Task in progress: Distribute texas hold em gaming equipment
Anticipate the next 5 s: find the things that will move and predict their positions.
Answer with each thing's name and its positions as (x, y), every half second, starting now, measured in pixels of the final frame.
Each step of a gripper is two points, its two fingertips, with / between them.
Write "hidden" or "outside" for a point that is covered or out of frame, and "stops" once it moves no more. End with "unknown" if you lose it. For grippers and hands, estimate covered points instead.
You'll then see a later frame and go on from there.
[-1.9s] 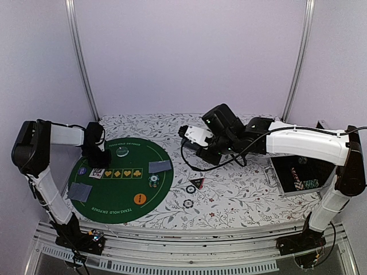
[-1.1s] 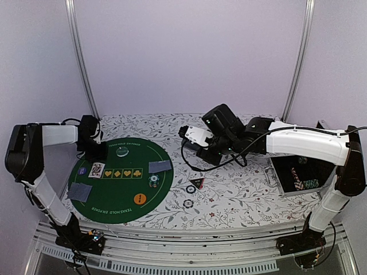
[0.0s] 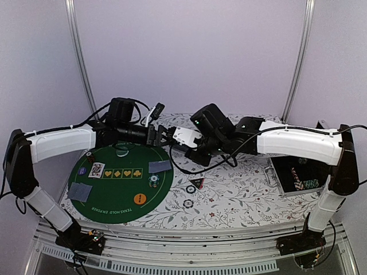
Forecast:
spades playing card: (181, 146) (180, 148) (179, 148) (179, 148) (179, 148) (174, 145) (166, 140) (157, 135) hidden hidden hidden
robot's left gripper: (171, 141)/(178, 140) (173, 139)/(180, 139) (168, 142)/(178, 144) (170, 145)/(179, 147) (164, 143)/(174, 146) (162, 141)/(170, 142) (167, 143)/(167, 143) (156, 133)/(156, 133) (108, 141)/(108, 141) (105, 154)/(105, 154) (121, 180)/(121, 180)
robot's right gripper: (186, 156)/(191, 144) (185, 157)/(190, 145) (186, 158)/(190, 146) (186, 158)/(190, 146) (186, 158)/(190, 146) (186, 158)/(191, 146) (187, 158)/(191, 146) (192, 157)/(197, 146) stops

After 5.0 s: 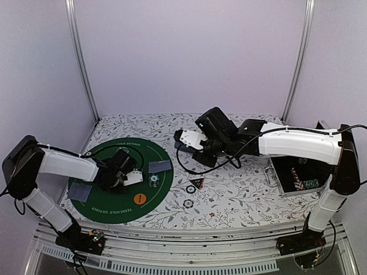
spades playing card: hidden hidden (117, 177) (117, 177) (116, 177) (116, 175) (109, 172) stops
robot's left gripper: (121, 180)/(121, 180) (117, 175)/(120, 189) (118, 149)/(132, 166) (101, 169)/(121, 168) (108, 179)/(124, 177) (110, 177)/(122, 176) (103, 172)/(116, 171) (100, 171)/(113, 171) (101, 172)/(114, 173) (100, 173)/(114, 173) (103, 165)/(114, 164)

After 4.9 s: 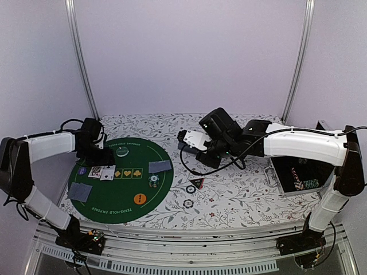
robot's left gripper: (102, 164)/(115, 163) (107, 183)/(110, 182) (106, 181)/(110, 180) (107, 180)/(110, 179) (134, 137)/(147, 134) (173, 139)/(182, 137) (174, 140)/(183, 140) (172, 142)/(182, 142) stops

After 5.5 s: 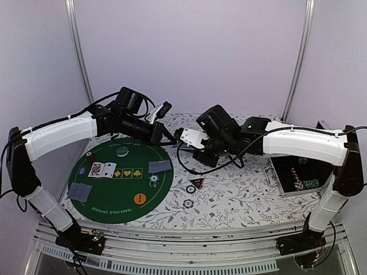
clubs playing card: (184, 145) (180, 145) (172, 139) (141, 139) (121, 163) hidden hidden hidden hidden hidden hidden
robot's left gripper: (176, 143)/(176, 143) (175, 140)/(175, 140) (166, 132)/(166, 132) (131, 123)/(131, 123) (118, 159)/(118, 159) (126, 161)/(126, 161) (113, 174)/(135, 177) (113, 189)/(131, 186) (114, 185)/(125, 183) (116, 183)/(127, 182) (119, 177)/(130, 178)

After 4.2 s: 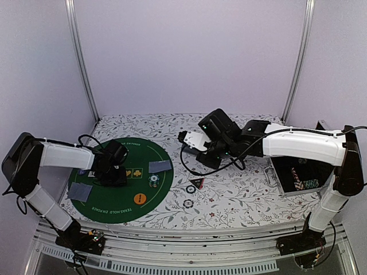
robot's left gripper: (115, 184)/(125, 182) (118, 179)/(129, 180) (119, 177)/(130, 178) (116, 176)/(129, 177) (115, 177)/(128, 178) (112, 177)/(126, 178) (109, 176)/(125, 176) (113, 189)/(116, 189) (111, 184)/(114, 183) stops

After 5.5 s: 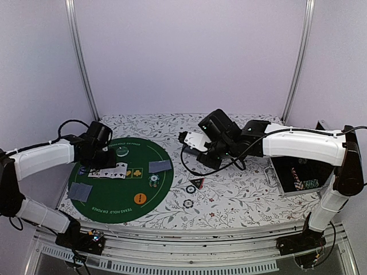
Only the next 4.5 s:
blue-backed card deck: (192, 149) (212, 135) (232, 132) (233, 135) stops
robot's left gripper: (108, 164)/(116, 163) (166, 147)/(180, 160) (201, 164)/(210, 179) (199, 174)/(206, 190) (197, 177)/(203, 192) (197, 179)/(200, 189) (197, 179)/(201, 189) (193, 163)/(198, 174) (154, 177)/(162, 186) (149, 194)/(157, 203)
robot's right gripper: (200, 159)/(205, 148) (218, 143)/(224, 133) (236, 144)/(244, 136) (237, 148)/(244, 140) stops

